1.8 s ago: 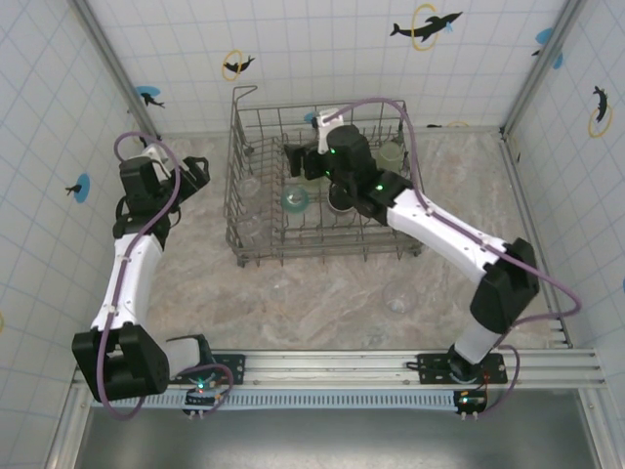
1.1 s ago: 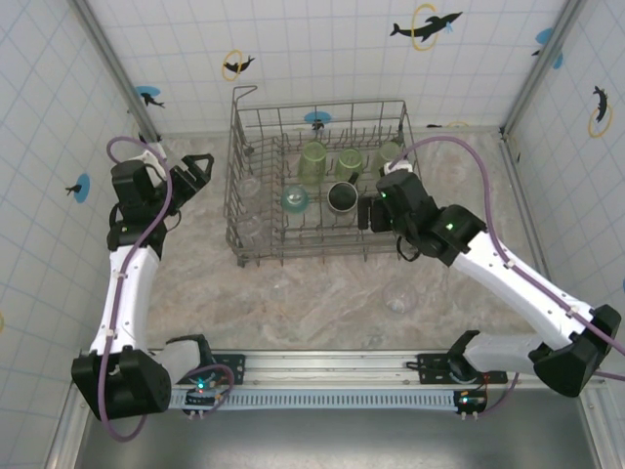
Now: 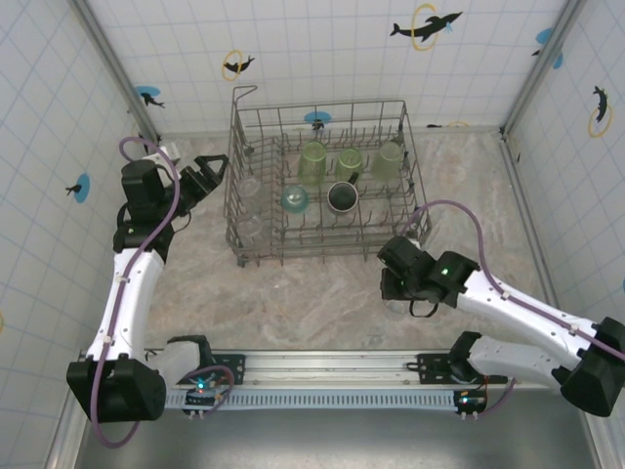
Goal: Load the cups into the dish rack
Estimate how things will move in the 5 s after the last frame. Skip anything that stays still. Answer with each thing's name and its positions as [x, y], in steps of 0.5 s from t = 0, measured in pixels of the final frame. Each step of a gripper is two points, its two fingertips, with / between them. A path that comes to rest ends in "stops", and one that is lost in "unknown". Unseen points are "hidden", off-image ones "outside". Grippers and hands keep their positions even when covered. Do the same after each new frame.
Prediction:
clear plastic cup: [398, 295] hidden hidden hidden hidden [359, 155] [333, 157] [302, 149] [290, 142] stops
robot's left gripper: [207, 177]/[226, 159] [209, 178]/[228, 159] [210, 179]/[229, 161] [210, 178]/[229, 158] [211, 163]/[229, 143] [229, 151]/[247, 130] [248, 145]/[261, 121] [264, 148]/[275, 123] [270, 144]/[278, 122] [272, 139]/[277, 120] [275, 138]/[282, 122]
robot's right gripper: [383, 285]/[402, 286] [380, 293]/[393, 293] [392, 289]/[393, 289] [441, 244]/[443, 244] [432, 175]/[434, 175] [378, 158]/[380, 158] [335, 159]/[336, 160] [312, 134]/[312, 135] [300, 131]/[300, 131] [297, 134]/[297, 135] [296, 136]/[297, 139]

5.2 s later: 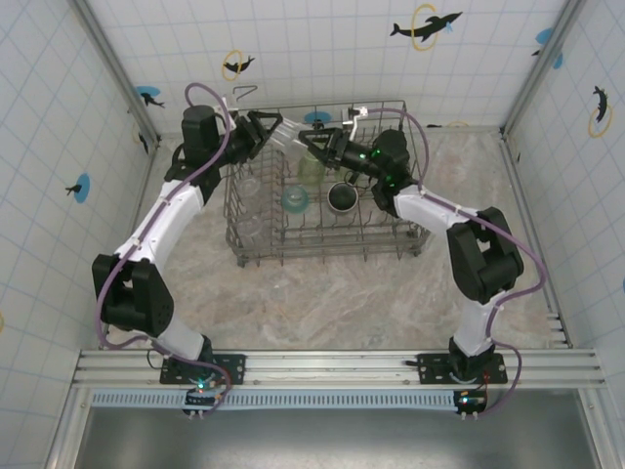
clear plastic cup: [292, 138] hidden hidden hidden hidden hidden hidden [251, 162] stops
robot's left gripper: [271, 132]/[281, 118] [245, 123]/[265, 117] [248, 137]/[271, 139] [246, 144]/[268, 146] [245, 154]/[265, 152] [239, 153]/[270, 146] [244, 152]/[276, 144] [264, 107]/[296, 101] [188, 106]/[222, 90] [153, 211]/[185, 191] [163, 257]/[193, 239]
robot's right gripper: [301, 133]/[302, 139] [336, 142]/[345, 150] [360, 160]/[375, 167] [366, 165]/[382, 173] [372, 166]/[388, 174] [373, 168]/[389, 176] [374, 169]/[390, 177] [385, 174]/[404, 183] [433, 165]/[462, 179] [463, 206]/[495, 225] [460, 246]/[493, 262]

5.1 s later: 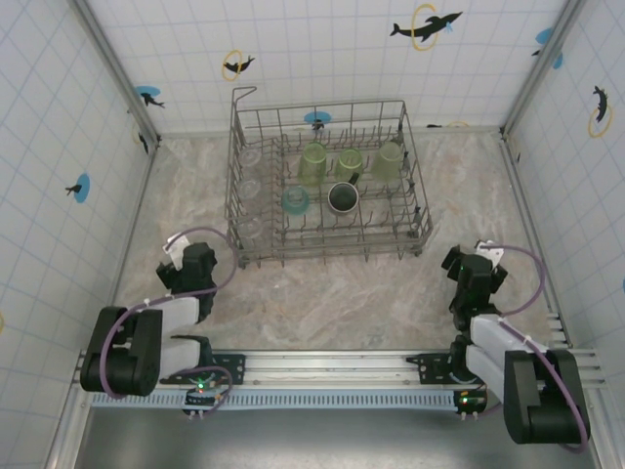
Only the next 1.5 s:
robot's left gripper: [163, 262]/[194, 245] [166, 258]/[198, 244] [174, 250]/[206, 239] [176, 249]/[208, 238]
robot's right gripper: [458, 246]/[492, 261] [467, 220]/[501, 237] [450, 228]/[485, 240] [435, 237]/[469, 242]

